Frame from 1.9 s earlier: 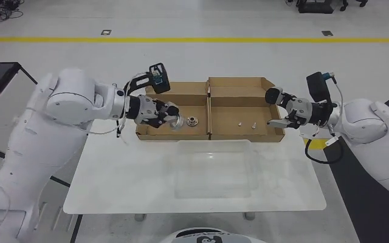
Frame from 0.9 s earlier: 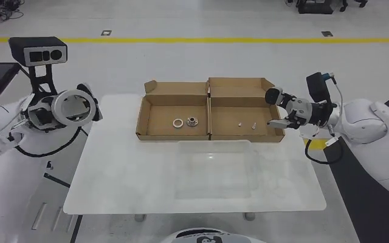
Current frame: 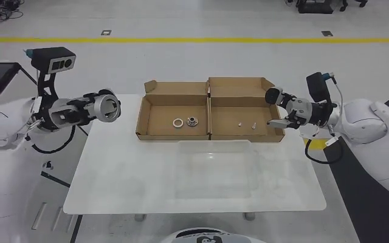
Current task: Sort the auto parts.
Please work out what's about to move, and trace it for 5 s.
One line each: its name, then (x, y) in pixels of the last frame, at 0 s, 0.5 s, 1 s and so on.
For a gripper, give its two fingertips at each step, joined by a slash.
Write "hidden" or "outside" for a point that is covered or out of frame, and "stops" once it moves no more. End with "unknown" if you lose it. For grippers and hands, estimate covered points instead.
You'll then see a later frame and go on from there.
white ring: (108, 108) (82, 108) (69, 109) (94, 109) (73, 95) (59, 100) (53, 103) (45, 103) (116, 107) (159, 100) (184, 100)
robot's left gripper: (119, 104)/(118, 104) (85, 100)/(84, 101) (87, 103)/(85, 103) (113, 105)/(112, 105) (84, 88)/(82, 88) (81, 91)/(79, 91) (73, 97)/(72, 98) (67, 97)/(66, 97) (128, 103)/(128, 104) (164, 87)/(164, 87) (184, 100)/(184, 100)

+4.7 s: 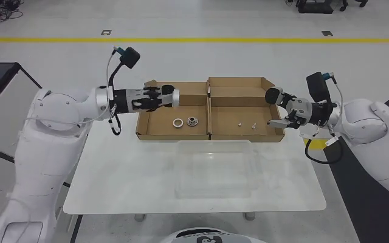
white ring: (176, 98) (185, 99) (177, 98) (167, 108) (162, 115) (160, 118) (162, 121) stops
robot's left gripper: (178, 97)/(178, 97) (184, 95)/(185, 95) (174, 95)/(174, 95) (164, 107)/(165, 107) (160, 113)/(160, 114) (158, 117)/(158, 117) (157, 118)/(159, 120) (149, 102)/(169, 120) (160, 87)/(180, 103) (157, 82)/(171, 97) (152, 92)/(164, 113)

